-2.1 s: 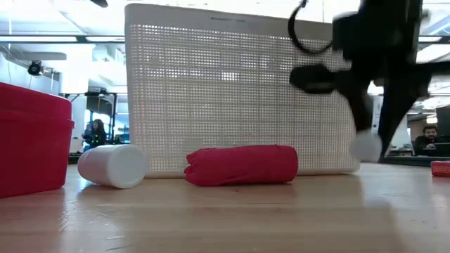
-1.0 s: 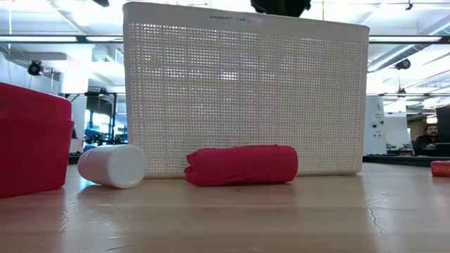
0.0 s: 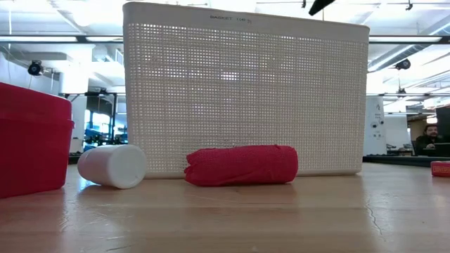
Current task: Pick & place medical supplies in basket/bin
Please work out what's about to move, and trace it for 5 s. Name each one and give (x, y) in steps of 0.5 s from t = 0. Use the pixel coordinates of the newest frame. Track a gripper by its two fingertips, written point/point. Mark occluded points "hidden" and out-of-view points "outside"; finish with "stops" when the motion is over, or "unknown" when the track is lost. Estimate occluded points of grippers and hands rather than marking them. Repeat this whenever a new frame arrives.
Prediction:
red plastic first aid box: (14, 139) (13, 139) (12, 138) hidden hidden (211, 21) (208, 48) (205, 81) (212, 114) stops
white pill bottle: (112, 166) (112, 166) (112, 166) (112, 166) (112, 166) (112, 166) (106, 166) (99, 167) (89, 167) (96, 167) (113, 167)
robot's left gripper: outside outside outside outside outside outside outside (180, 6)/outside outside outside (13, 104)/outside
robot's right gripper: (313, 11)/(310, 13) (307, 24)/(303, 23) (305, 25)/(303, 25) (304, 24)/(302, 24) (303, 20)/(302, 21) (310, 6)/(312, 10) (310, 6)/(311, 8) (309, 7)/(310, 8) (315, 14)/(316, 15) (316, 20)/(315, 19) (314, 19)/(314, 18)

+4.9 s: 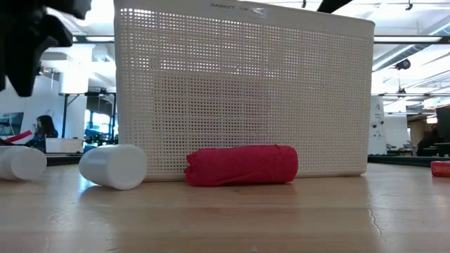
white mesh basket: (240, 90) (240, 90) (240, 90) (240, 90) (250, 91) (250, 91) (250, 91) (255, 95) (261, 98) stops
red plastic first aid box: (212, 114) (212, 114) (212, 114) (212, 114) (218, 115) (218, 115) (218, 115) (223, 116) (228, 118) stops
white pill bottle: (113, 167) (112, 167) (113, 167) (113, 167) (112, 167) (112, 167) (112, 167) (113, 167) (110, 166) (100, 166) (91, 165)
white pill bottle: (17, 163) (17, 163) (27, 105) (37, 48) hidden hidden hidden hidden hidden hidden hidden
robot's left gripper: (16, 96)/outside (13, 122)/outside (3, 167)/outside (22, 56)/(12, 40) outside outside outside (128, 49)/(136, 6) (143, 70)/(159, 49) (135, 98)/(100, 93) (133, 159)/(95, 174)
robot's right gripper: (314, 19)/(314, 18) (312, 20)/(313, 20) (311, 24)/(313, 24) (311, 25)/(313, 25) (311, 26)/(312, 25) (312, 27)/(313, 25) (312, 27)/(312, 25) (316, 29)/(314, 29) (329, 34)/(327, 33) (337, 10)/(337, 10) (334, 15)/(332, 13)

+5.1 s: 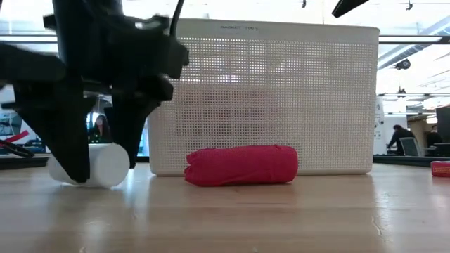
white pill bottle: (89, 165) (35, 105) hidden hidden hidden hidden hidden hidden hidden hidden hidden
robot's left gripper: (128, 168)/(89, 185) (55, 163)/(27, 167) outside outside outside (111, 14)/outside (101, 66)/(68, 38) (82, 72)/(52, 42) (29, 43)/outside outside outside
robot's right gripper: (334, 16)/(332, 14) (334, 16)/(332, 14) (333, 16)/(332, 14) (332, 16)/(333, 15) (343, 16)/(333, 22) (363, 15)/(341, 33) outside outside/(327, 22) (253, 110)/(252, 108) (247, 137)/(241, 132) (256, 149)/(251, 137)

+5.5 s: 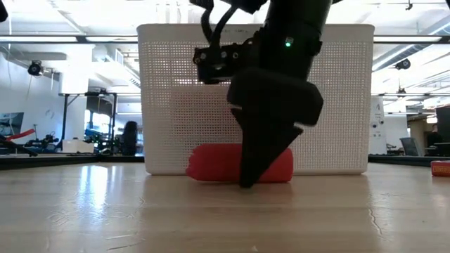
white mesh basket: (256, 98) (256, 98) (256, 98) (268, 96) (329, 85) (351, 84) (348, 90) (339, 95) (303, 95) (273, 96) (266, 96)
red plastic first aid box: (221, 119) (221, 119) (221, 119) (234, 117) (298, 108) (320, 108) (314, 113) (304, 117) (282, 116) (261, 116) (249, 116)
robot's left gripper: outside outside outside (1, 44)/outside (34, 56)/(7, 21) (50, 53)/(32, 21) (49, 54)/(34, 21) (49, 57)/(34, 27) (49, 58)/(34, 27) (48, 59)/(34, 31) (48, 60)/(35, 31)
robot's right gripper: (253, 192)/(255, 174) (256, 157)/(256, 156) outside (277, 32)/(289, 41) (437, 16)/outside (329, 6)/(355, 23) (327, 0)/(346, 10) (364, 34)/(364, 34) (414, 85)/(414, 85) (337, 97)/(337, 97) (349, 55)/(349, 55)

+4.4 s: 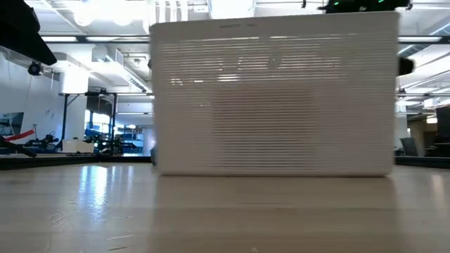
white mesh basket: (275, 96) (267, 96) (258, 95) (225, 94) (210, 94) stops
red plastic first aid box: (264, 116) (252, 116) (241, 116) (219, 116) (209, 116) stops
red Tylenol box: hidden hidden hidden hidden hidden hidden hidden (444, 170) (422, 173) (416, 174) (401, 181)
robot's left gripper: (48, 59)/(34, 31) (48, 59)/(34, 30) (48, 60)/(35, 32) (41, 61)/(25, 32) (41, 61)/(25, 32) (41, 61)/(24, 32) (41, 61)/(24, 31) (39, 60)/(21, 29) (36, 61)/(18, 28) (36, 52)/(15, 10) (29, 49)/(4, 2)
robot's right gripper: (348, 96)/(348, 96) (352, 63)/(352, 63) (364, 76)/(364, 76) (346, 69)/(346, 69) (433, 60)/(443, 63) outside outside outside (423, 85)/(427, 93) outside (413, 178)/(413, 179)

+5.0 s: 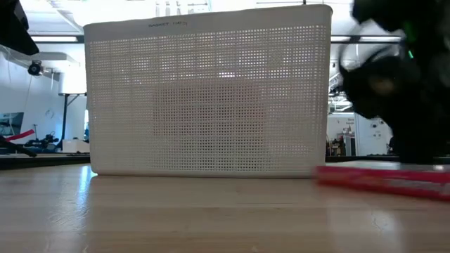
white mesh basket: (210, 94) (201, 94) (201, 97) stops
red Tylenol box: (401, 181) (314, 198) (314, 198) (314, 198) (314, 198) (314, 198) (314, 198) (314, 198) (309, 195) (290, 183) (266, 188)
robot's left gripper: (29, 49)/(4, 2) (21, 51)/outside (21, 49)/outside (14, 44)/outside outside outside (251, 116)/(251, 116) (263, 155)/(263, 155) (252, 201)/(252, 201) (239, 219)/(239, 219) (226, 237)/(226, 237)
robot's right gripper: (413, 178)/(413, 179) (381, 112)/(382, 113) (290, 16)/(290, 17) (348, 9)/(348, 10) (442, 66)/(433, 95) (379, 99)/(369, 120) (346, 140)/(345, 159) (337, 160)/(337, 189) (325, 133)/(327, 177) (301, 123)/(302, 160) (291, 126)/(296, 156)

